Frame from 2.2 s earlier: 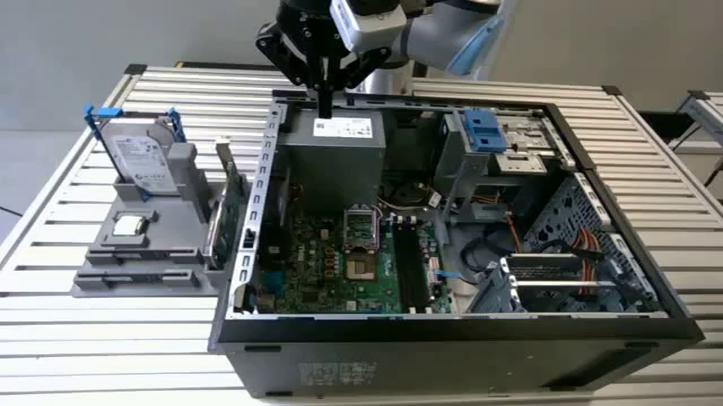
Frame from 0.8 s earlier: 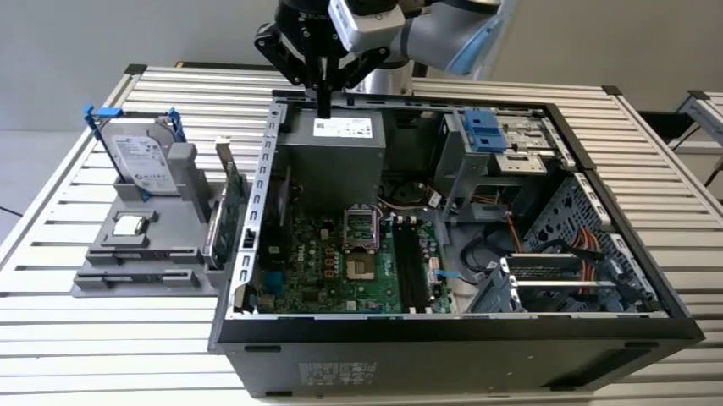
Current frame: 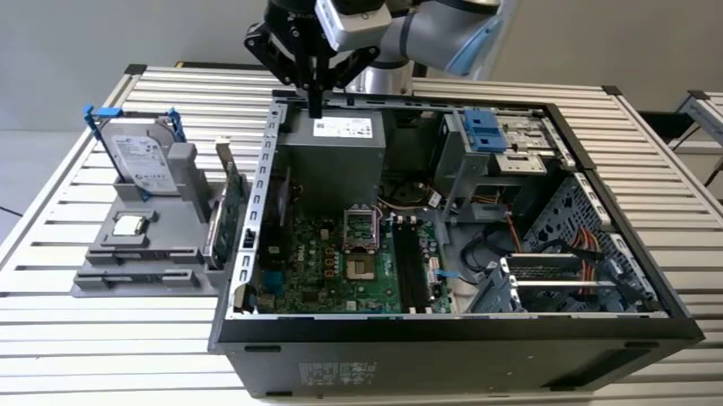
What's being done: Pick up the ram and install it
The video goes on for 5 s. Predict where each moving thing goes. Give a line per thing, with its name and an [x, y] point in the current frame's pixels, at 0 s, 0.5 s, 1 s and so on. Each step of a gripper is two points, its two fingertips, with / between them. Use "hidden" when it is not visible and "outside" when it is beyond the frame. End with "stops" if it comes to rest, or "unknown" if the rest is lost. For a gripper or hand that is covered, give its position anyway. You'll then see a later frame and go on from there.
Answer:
gripper: [319, 114]/[319, 114] [313, 114]/[313, 114] [309, 114]/[309, 114] [304, 113]/[304, 113] [300, 113]/[300, 113] [295, 113]/[295, 113] [290, 113]/[290, 113] [286, 113]/[286, 113] [281, 113]/[281, 113] [277, 113]/[277, 113] [273, 112]/[273, 112]

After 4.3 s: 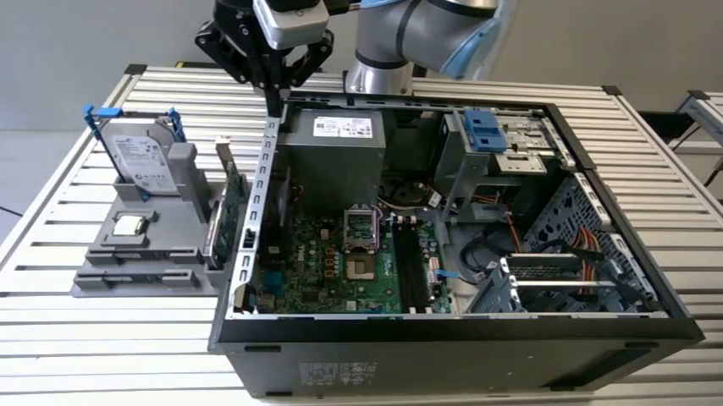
gripper: [279, 113]/[279, 113] [275, 113]/[275, 113] [271, 112]/[271, 112] [267, 112]/[267, 112] [263, 112]/[263, 112] [259, 112]/[259, 112] [255, 112]/[255, 112] [249, 112]/[249, 112] [245, 112]/[245, 112] [241, 112]/[241, 112] [238, 112]/[238, 112]

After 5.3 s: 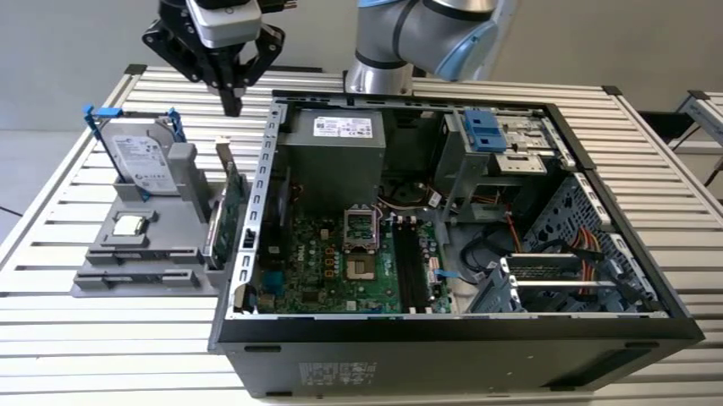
gripper: [236, 112]/[236, 112] [234, 112]/[234, 112] [231, 112]/[231, 112] [227, 112]/[227, 112] [224, 112]/[224, 112] [221, 112]/[221, 112] [217, 111]/[217, 111] [212, 111]/[212, 111] [208, 111]/[208, 111] [203, 111]/[203, 111] [198, 111]/[198, 111]

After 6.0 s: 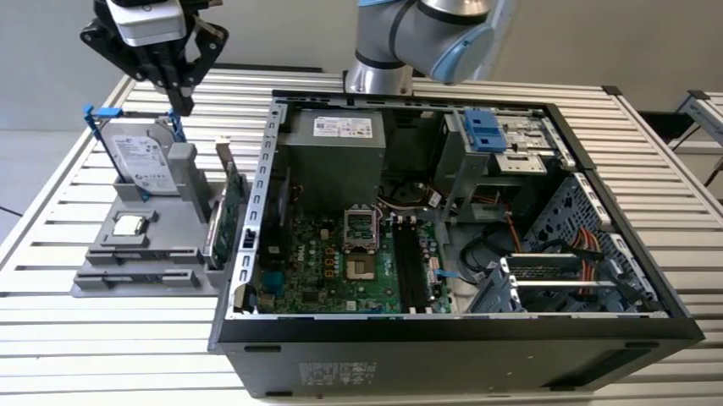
gripper: [187, 111]/[187, 111] [182, 111]/[182, 111] [178, 111]/[178, 111] [172, 111]/[172, 111] [167, 110]/[167, 110] [162, 110]/[162, 110] [157, 110]/[157, 110] [153, 110]/[153, 110] [148, 109]/[148, 109] [144, 109]/[144, 109] [139, 109]/[139, 109]

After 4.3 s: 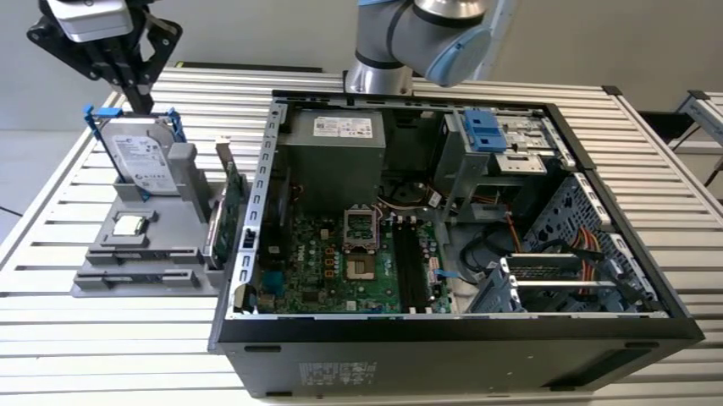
gripper: [146, 109]/[146, 109] [141, 109]/[141, 109] [135, 109]/[135, 109] [129, 108]/[129, 108] [124, 108]/[124, 108] [119, 108]/[119, 108] [114, 108]/[114, 108] [110, 107]/[110, 107] stops

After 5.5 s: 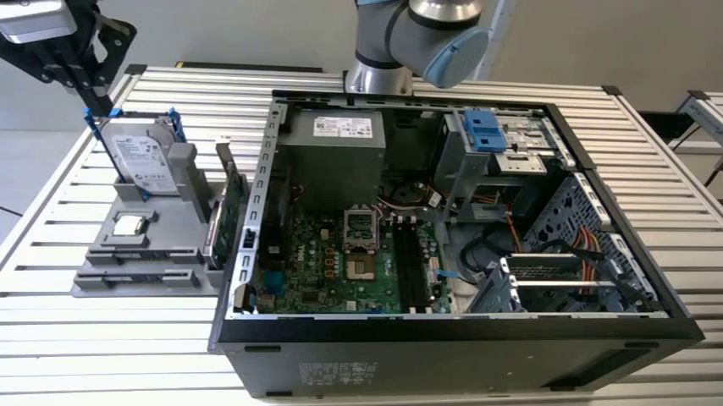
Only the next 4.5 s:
gripper: [104, 111]/[104, 111] [103, 114]/[103, 114] [103, 115]/[103, 115] [102, 117]/[102, 117] [101, 119]/[101, 119] [100, 121]/[100, 121] [99, 123]/[99, 123] [98, 125]/[98, 125] [96, 128]/[96, 128] [95, 132]/[95, 132]

